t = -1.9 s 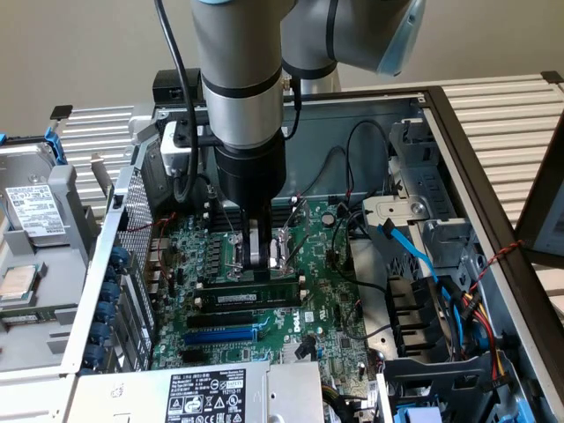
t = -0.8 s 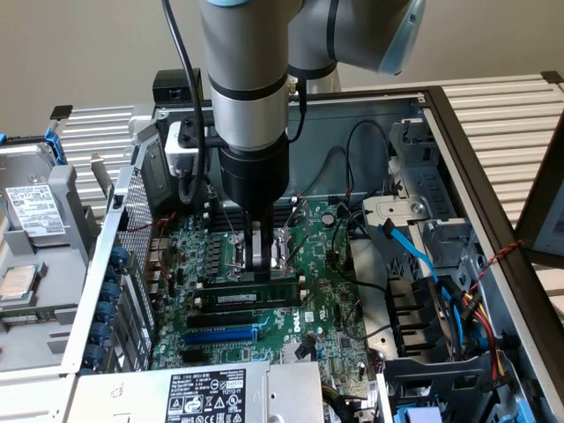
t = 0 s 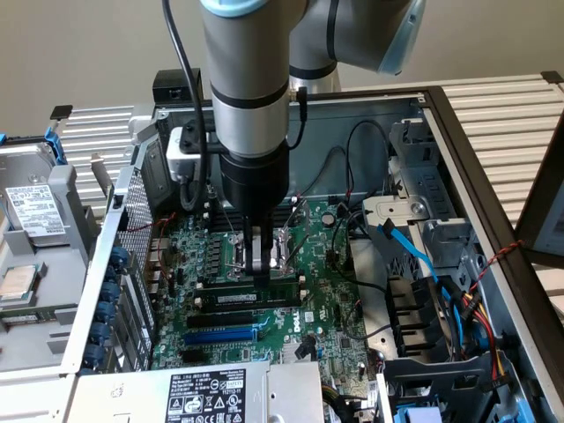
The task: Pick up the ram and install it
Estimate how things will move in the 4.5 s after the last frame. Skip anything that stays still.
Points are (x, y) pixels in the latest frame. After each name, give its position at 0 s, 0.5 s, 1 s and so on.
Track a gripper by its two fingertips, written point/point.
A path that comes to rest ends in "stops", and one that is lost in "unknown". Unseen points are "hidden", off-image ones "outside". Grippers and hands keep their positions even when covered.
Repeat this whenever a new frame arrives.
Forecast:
black robot gripper: (262, 287)/(261, 283) (262, 289)/(261, 284) (263, 290)/(262, 286) (263, 291)/(262, 287) (263, 292)/(262, 287) (264, 293)/(263, 288) (263, 293)/(262, 289) (260, 293)/(260, 288) (255, 293)/(255, 289) (250, 293)/(249, 289)

